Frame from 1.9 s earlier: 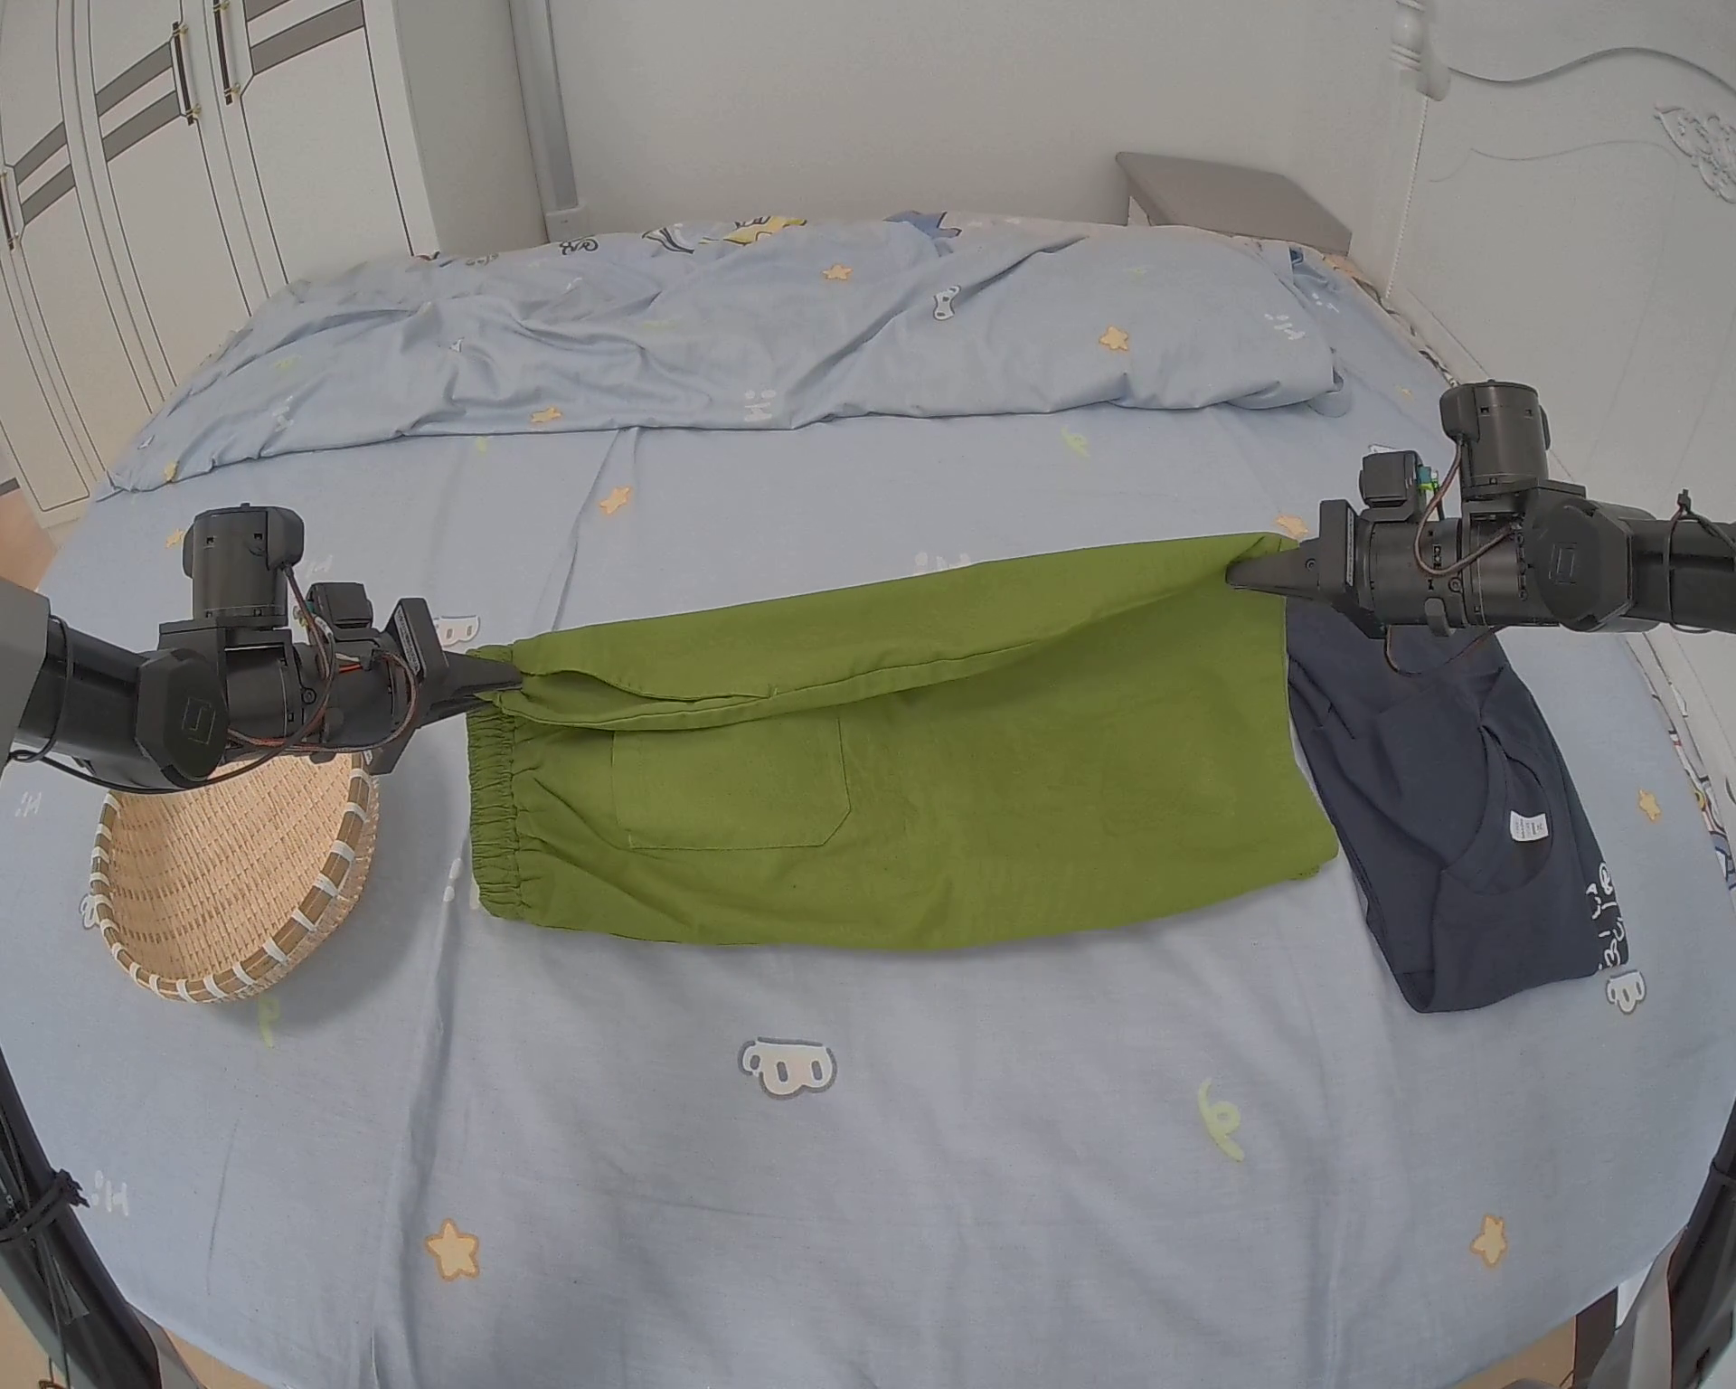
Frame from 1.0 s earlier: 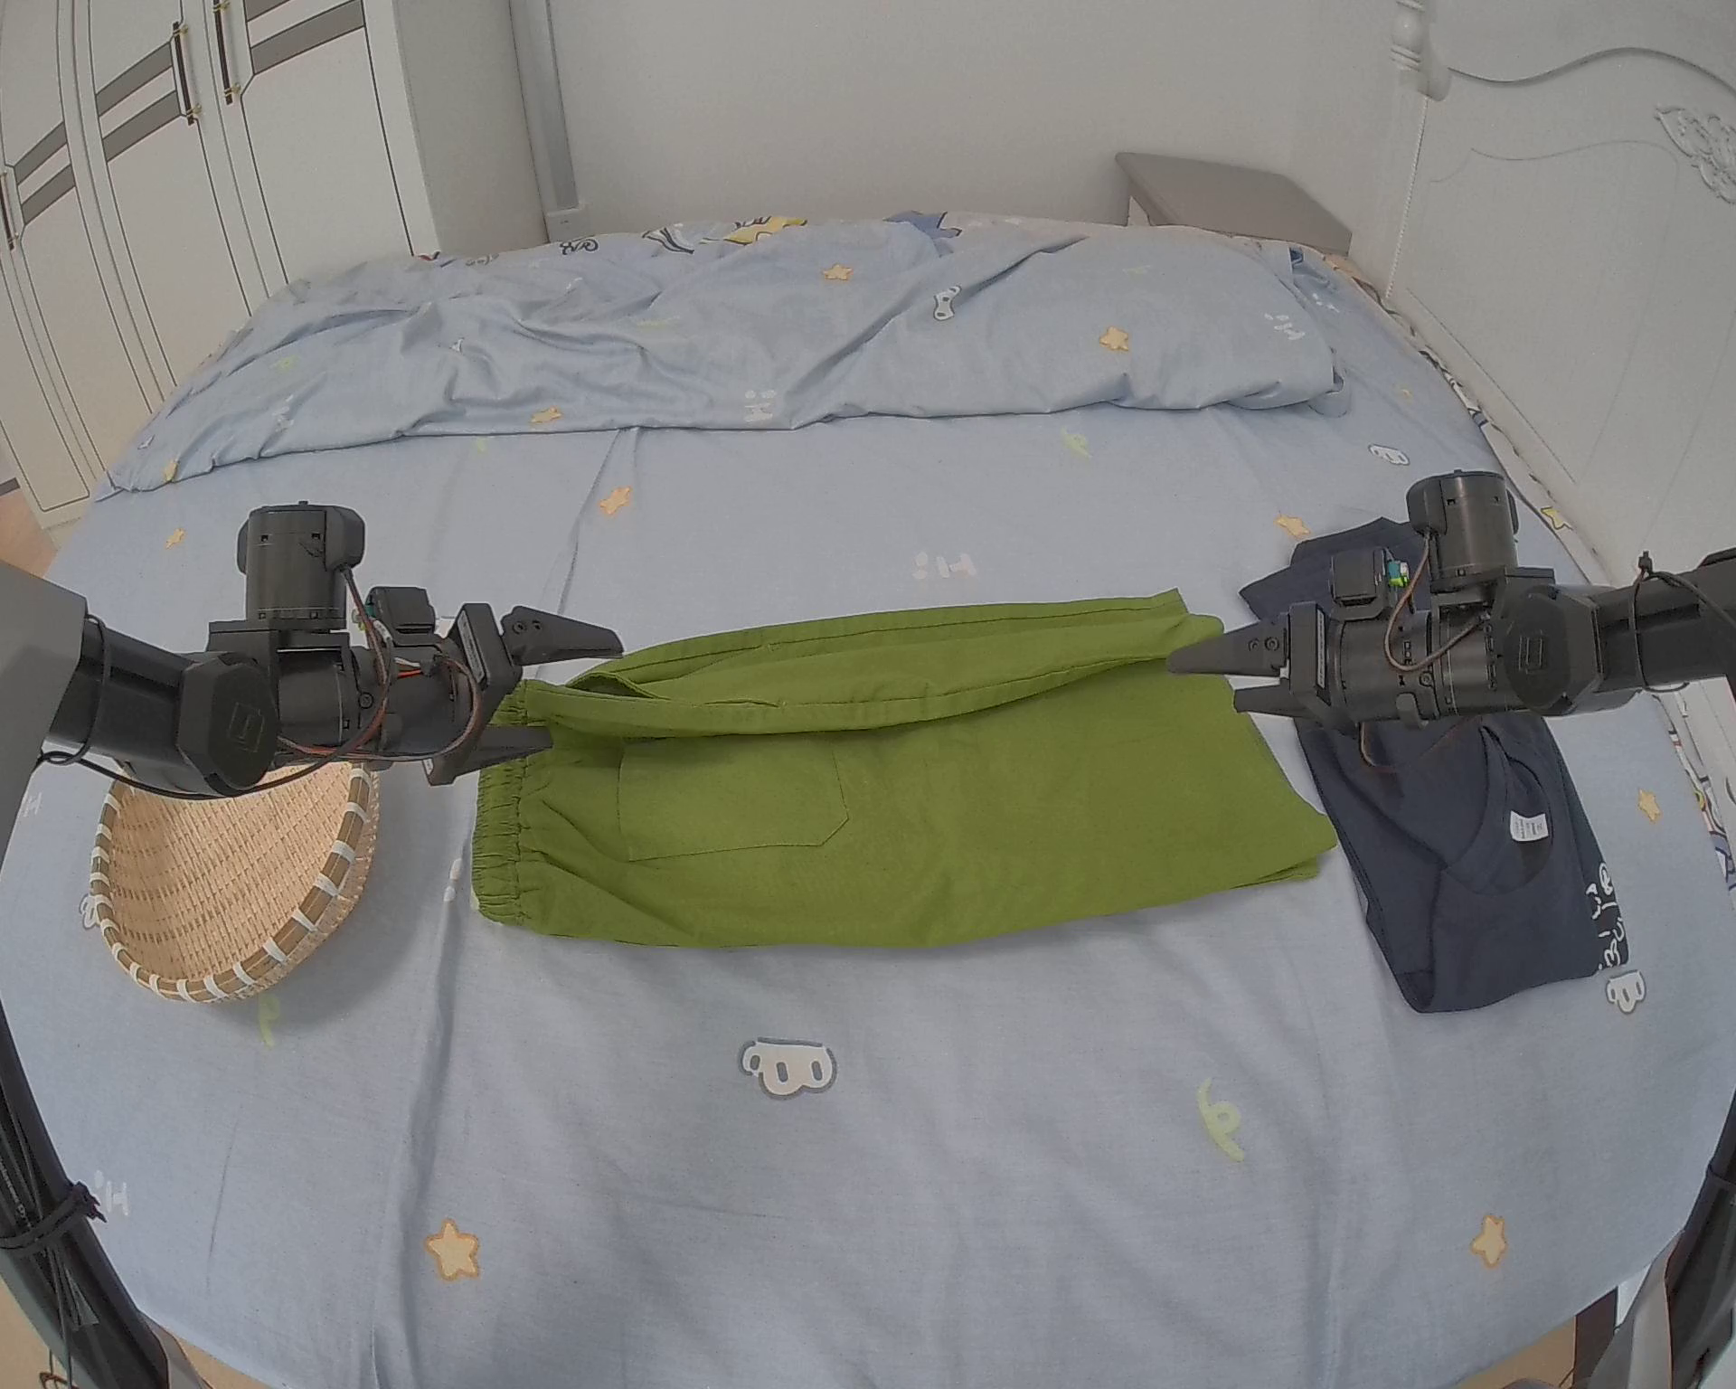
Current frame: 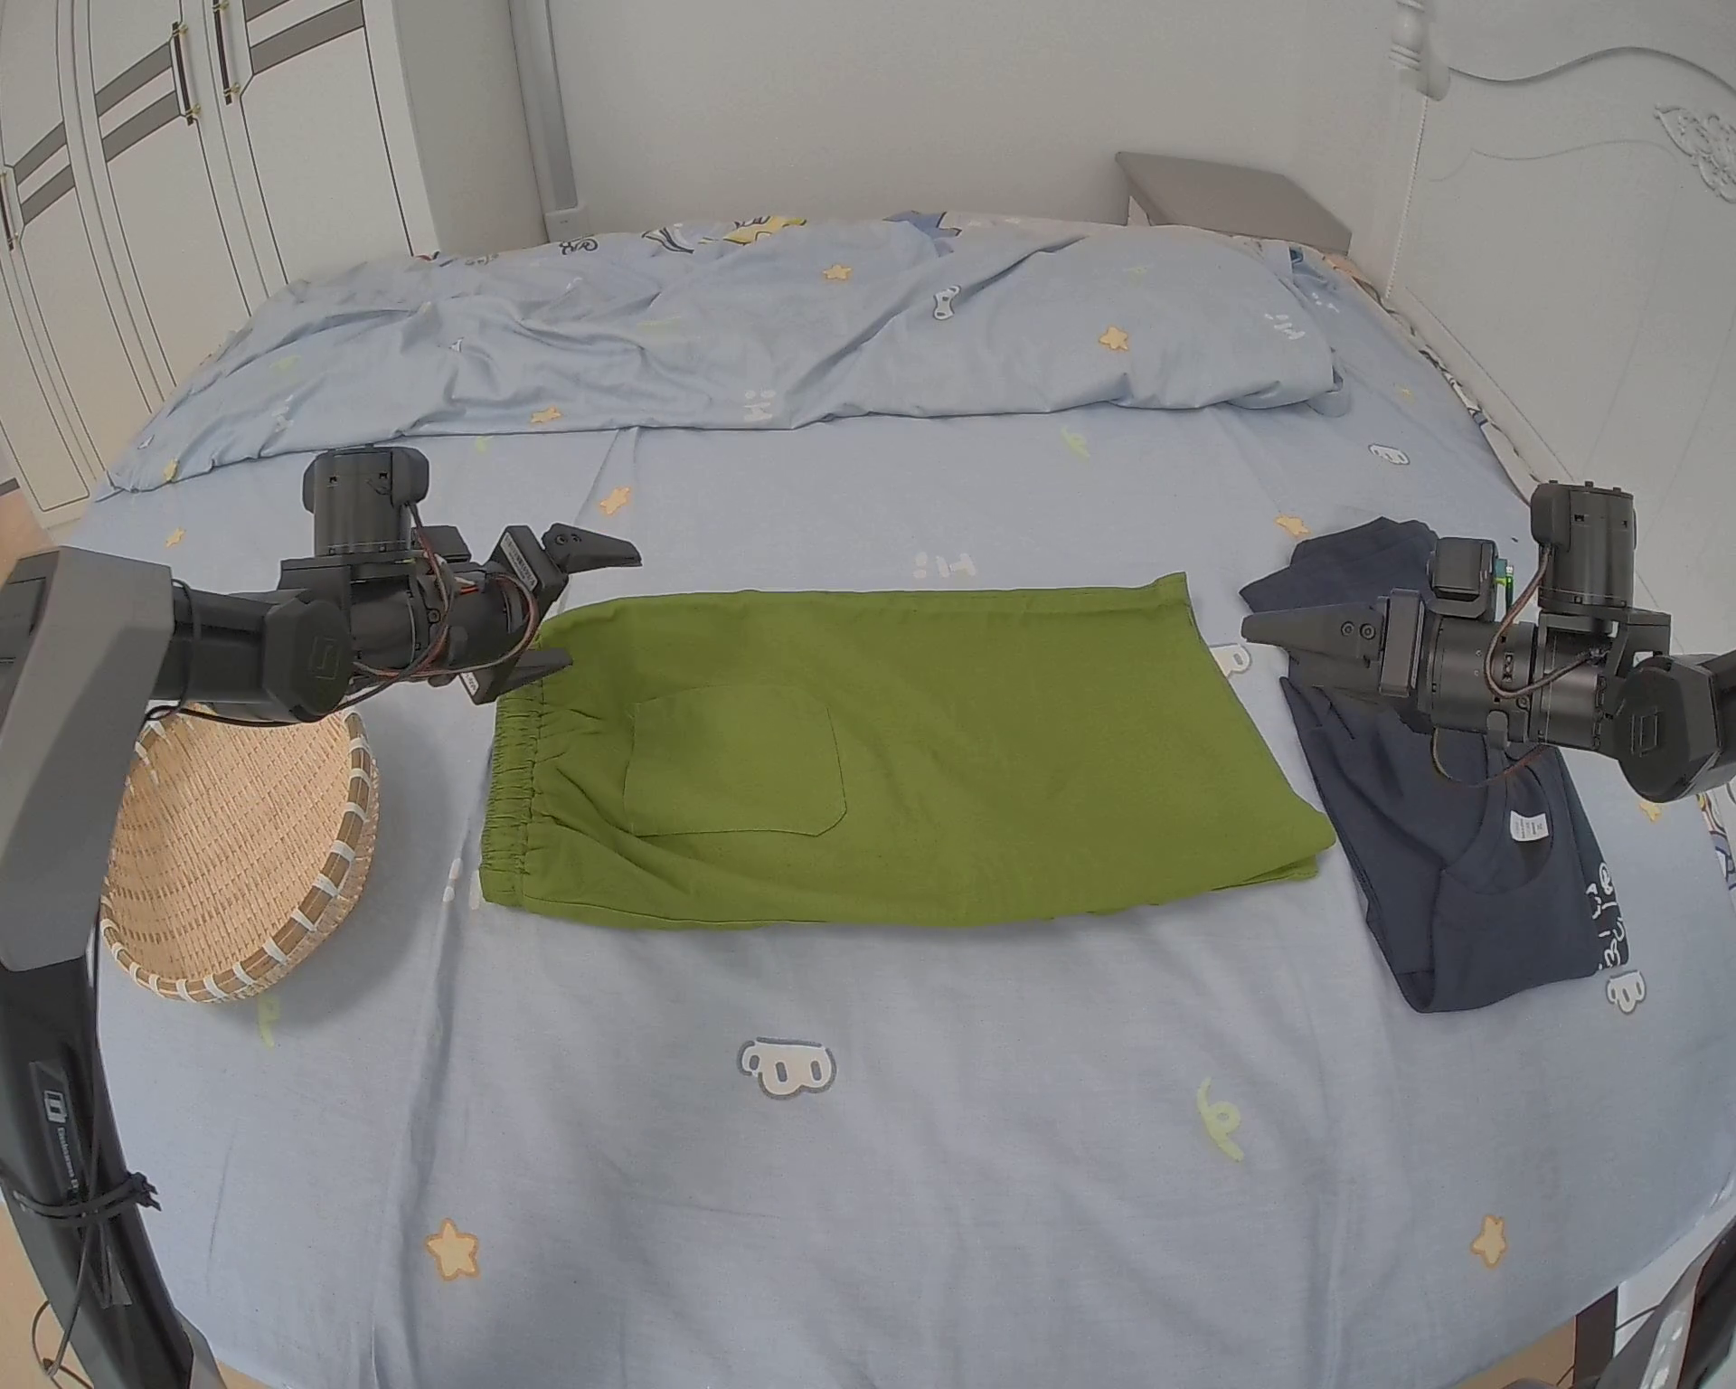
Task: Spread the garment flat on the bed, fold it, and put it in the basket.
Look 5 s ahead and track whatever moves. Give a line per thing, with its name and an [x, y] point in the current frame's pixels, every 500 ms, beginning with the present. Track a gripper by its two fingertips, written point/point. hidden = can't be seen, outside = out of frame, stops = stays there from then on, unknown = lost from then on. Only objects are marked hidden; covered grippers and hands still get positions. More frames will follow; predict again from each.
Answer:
green shorts: [890, 760] [890, 760] [890, 760] [890, 760] [888, 761] [875, 763] [844, 765] [837, 770] stops
robot's left gripper: [558, 648]/[622, 554] [461, 762]/[519, 676] [490, 824]/[549, 758] [520, 834]/[578, 769] [550, 822]/[575, 784] [526, 777]/[531, 762] [484, 759]/[487, 744] [495, 763]/[499, 748] [499, 767]/[503, 752] [507, 807]/[516, 795] [514, 800]/[523, 788]
robot's right gripper: [1238, 631]/[1292, 671] [1241, 627]/[1293, 666] [1234, 637]/[1285, 673] [1231, 638]/[1282, 674] [1243, 625]/[1294, 663] [1250, 674]/[1305, 711] [1211, 750]/[1267, 788] [1168, 814]/[1226, 849] [1150, 829]/[1199, 868] [1171, 827]/[1206, 856] [1193, 826]/[1202, 834]

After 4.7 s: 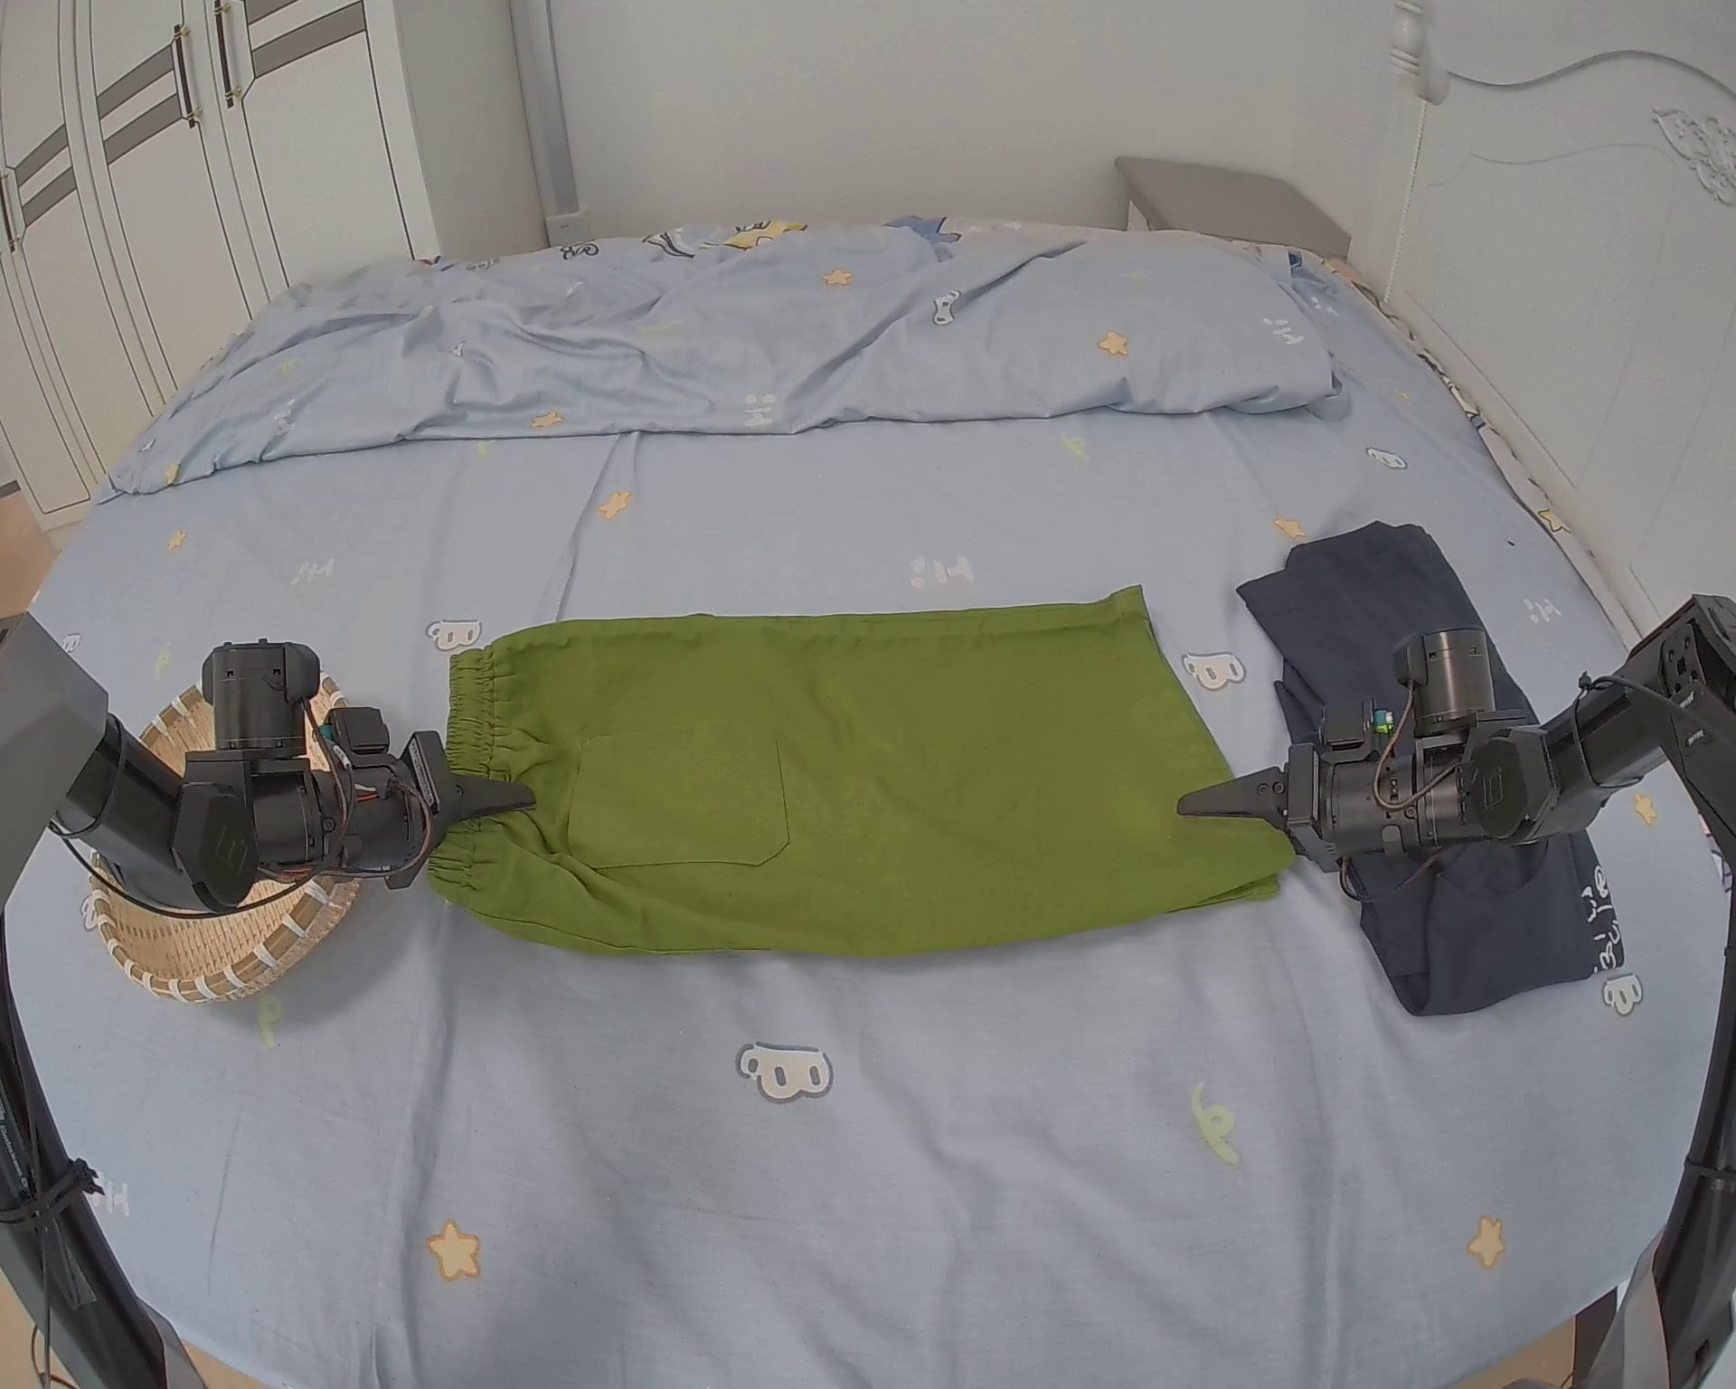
green shorts: [844, 781] [850, 780] [856, 814] [858, 950] [850, 1087] [819, 1134] [739, 1108] [719, 1088] [769, 1076] [857, 1105] [902, 1129]
robot's left gripper: [513, 802]/[523, 790] [514, 799]/[523, 788] [499, 856]/[509, 845] [448, 988]/[460, 981] [420, 1128]/[433, 1125] [394, 1121]/[408, 1120] [293, 1040]/[308, 1041] [312, 973]/[331, 977] [470, 931]/[498, 939] [747, 1011]/[784, 1021] [897, 1077]/[935, 1087]
robot's right gripper: [1172, 826]/[1206, 855] [1198, 814]/[1203, 818] [1223, 820]/[1228, 824] [1290, 1050]/[1295, 1051] [1317, 1214]/[1322, 1212] [1302, 1170]/[1348, 1151] [1328, 942]/[1373, 951] [1330, 924]/[1374, 932] [1331, 926]/[1375, 934] [1319, 935]/[1369, 944] [1310, 947]/[1361, 957]

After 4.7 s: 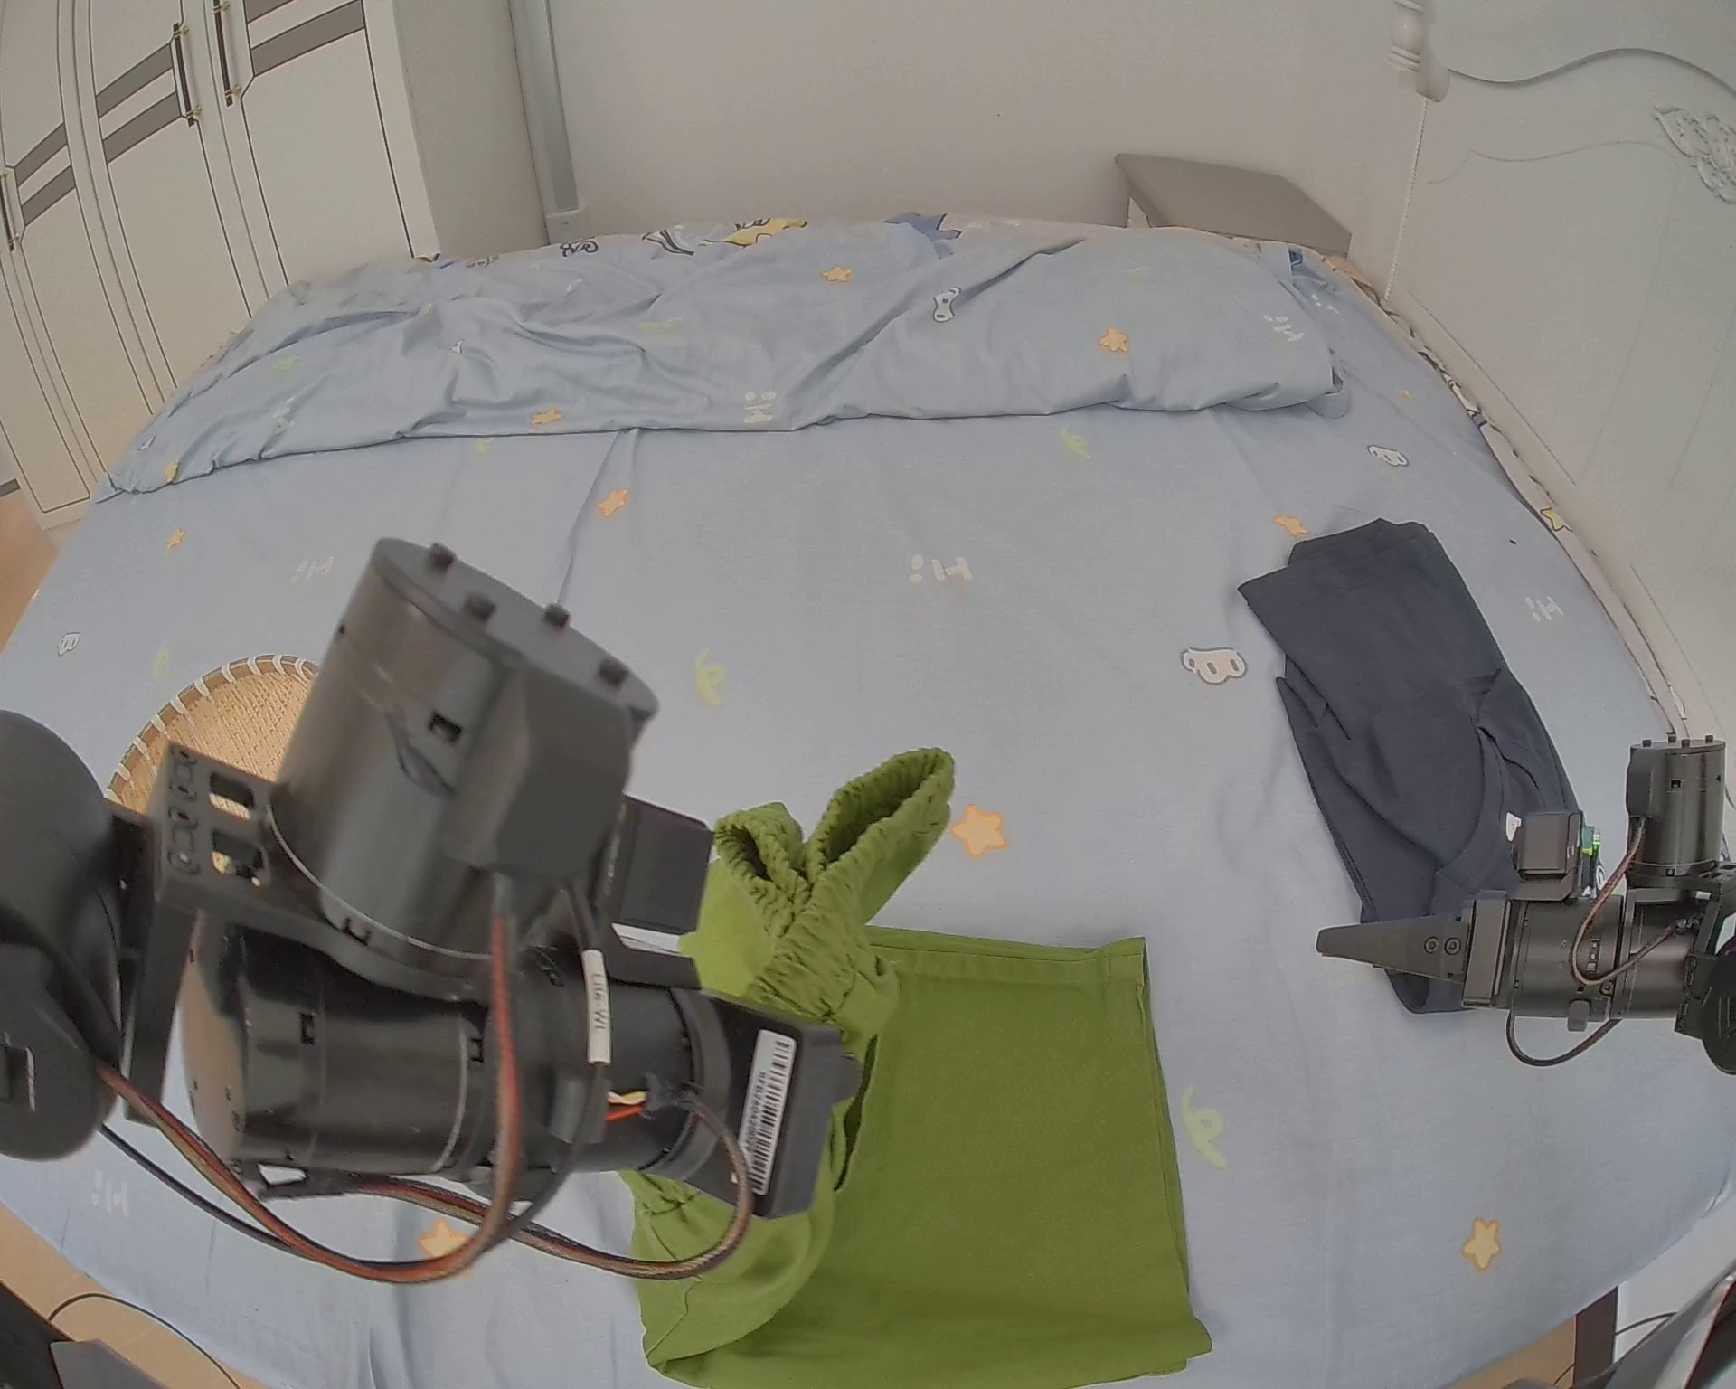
green shorts: [895, 1120] [906, 1135] [917, 1150] [917, 1150] [919, 1150] [929, 1150] [939, 1150] [928, 1143] [852, 1092] [734, 992] [687, 940]
robot's left gripper: [808, 1043]/[845, 1054] [936, 1096]/[1058, 1124] [939, 1095]/[1161, 1106] [632, 1042]/[770, 1028] [644, 1084]/[765, 1074] [703, 1102]/[813, 1081] [759, 1142]/[866, 1128] [838, 1163]/[850, 1160] [763, 1033]/[777, 1026] [647, 855]/[658, 848] [640, 845]/[653, 839]
robot's right gripper: [1314, 942]/[1365, 951] [1309, 948]/[1361, 959] [1292, 959]/[1343, 966] [1078, 1137]/[1139, 1089] [894, 1276]/[999, 1207] [1029, 1239]/[1119, 1191] [1077, 1231]/[1160, 1190] [1086, 1182]/[1169, 1146] [1175, 924]/[1246, 929] [1238, 834]/[1296, 856] [1239, 832]/[1296, 854]

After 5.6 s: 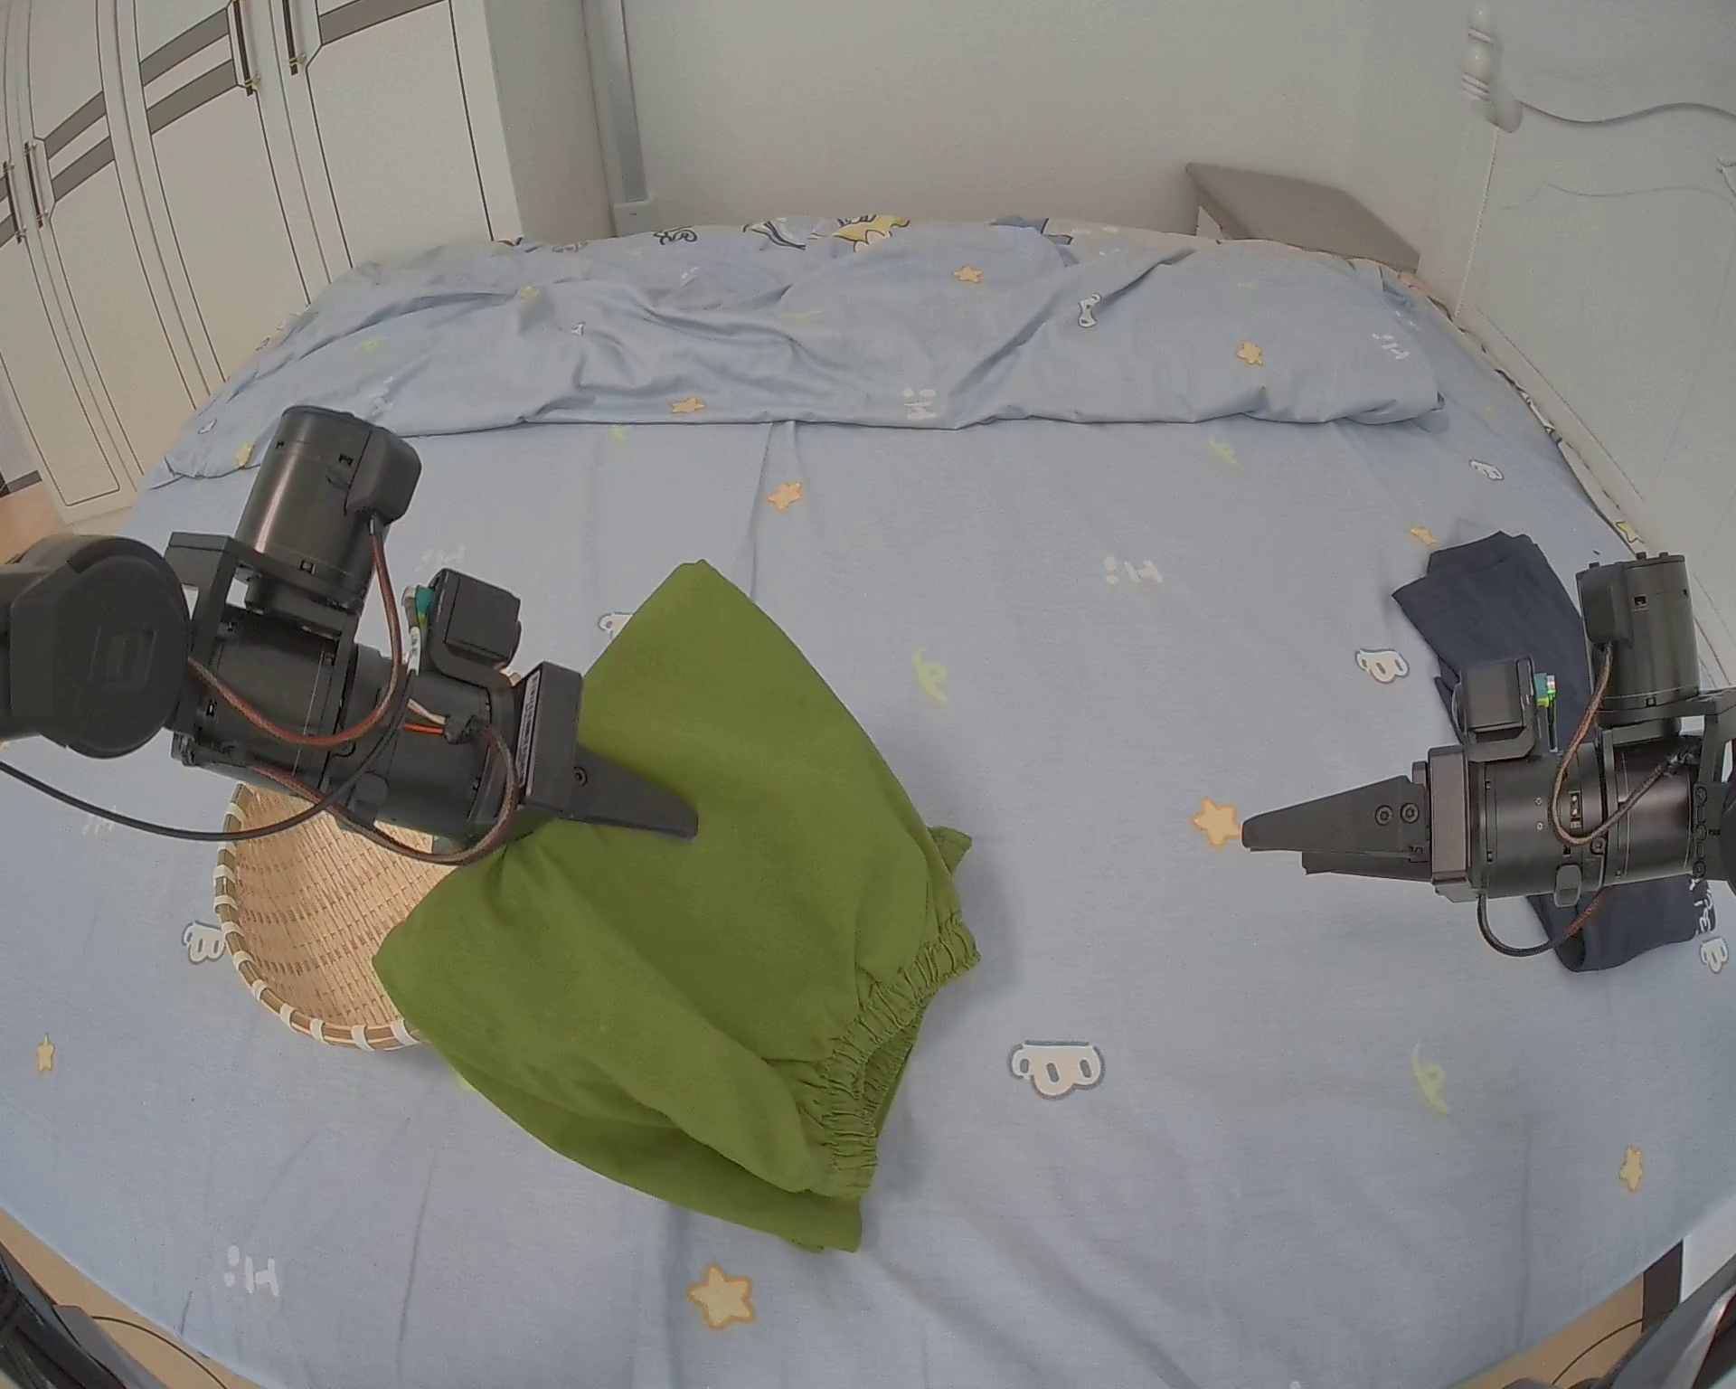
green shorts: [689, 917] [583, 824] [476, 732] [434, 757] [436, 843] stops
robot's left gripper: [671, 808]/[685, 802] [627, 676]/[641, 672] [447, 515]/[459, 507] [321, 636]/[331, 627] [307, 777]/[316, 769] [314, 847]/[362, 811] [225, 765]/[313, 705] [119, 719]/[232, 667] outside/[81, 1022] [31, 1164]/[118, 1161] [74, 1160]/[198, 1225]
robot's right gripper: [1240, 835]/[1297, 856] [1239, 837]/[1297, 857] [1242, 833]/[1299, 852] [1238, 841]/[1295, 859] [1232, 858]/[1288, 871] [1233, 858]/[1289, 870] [1244, 861]/[1298, 862] [1356, 989]/[1410, 919] [1506, 1205]/[1555, 1078] [1564, 1271]/[1634, 1158] [1637, 1163]/[1722, 1099]

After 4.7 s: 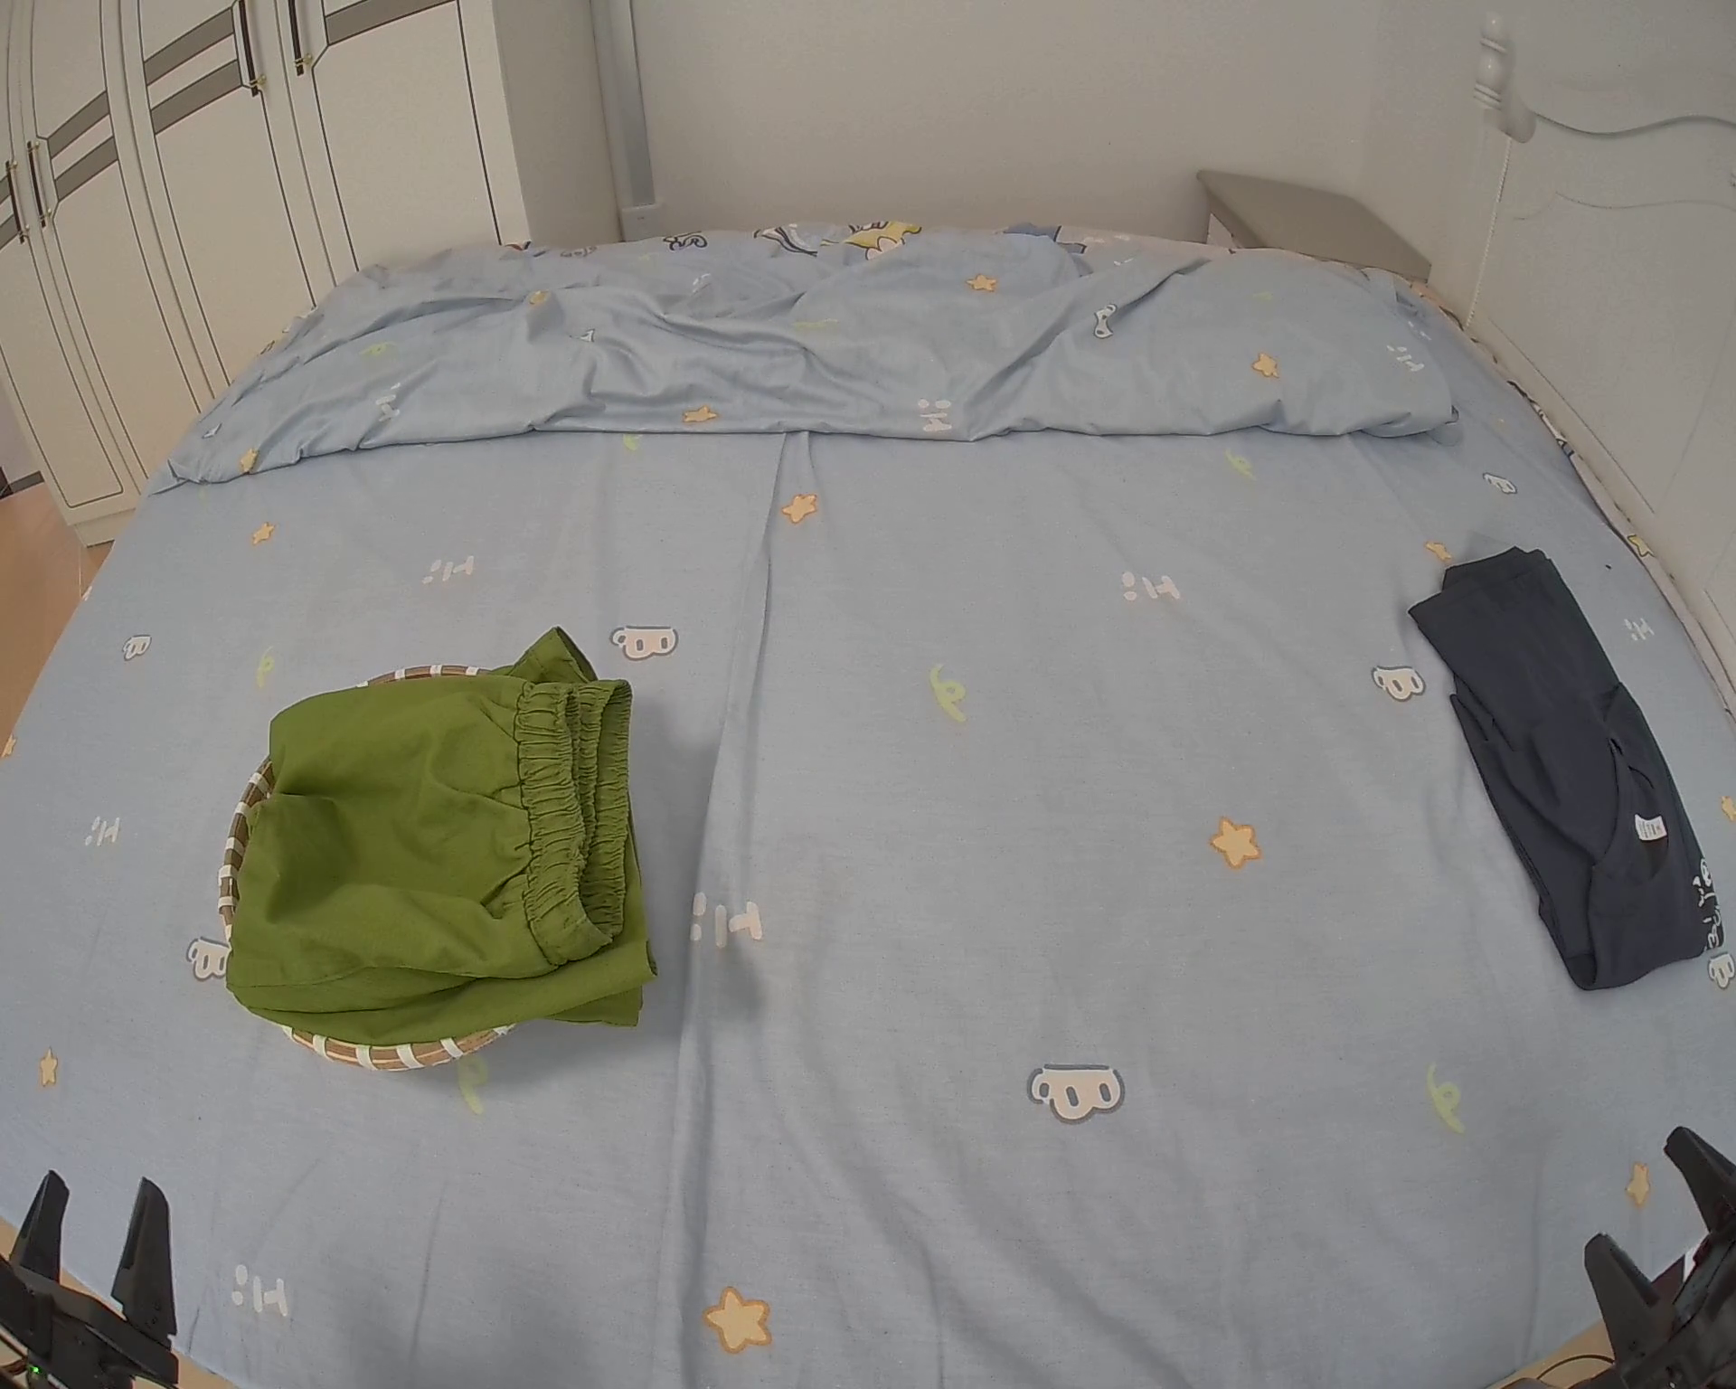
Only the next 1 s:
robot's left gripper: [53, 1167]/[145, 1179] [75, 1164]/[193, 1224] [85, 1165]/[210, 1241]
robot's right gripper: [1585, 1243]/[1663, 1139] [1643, 1154]/[1730, 1097] [1643, 1154]/[1732, 1096]

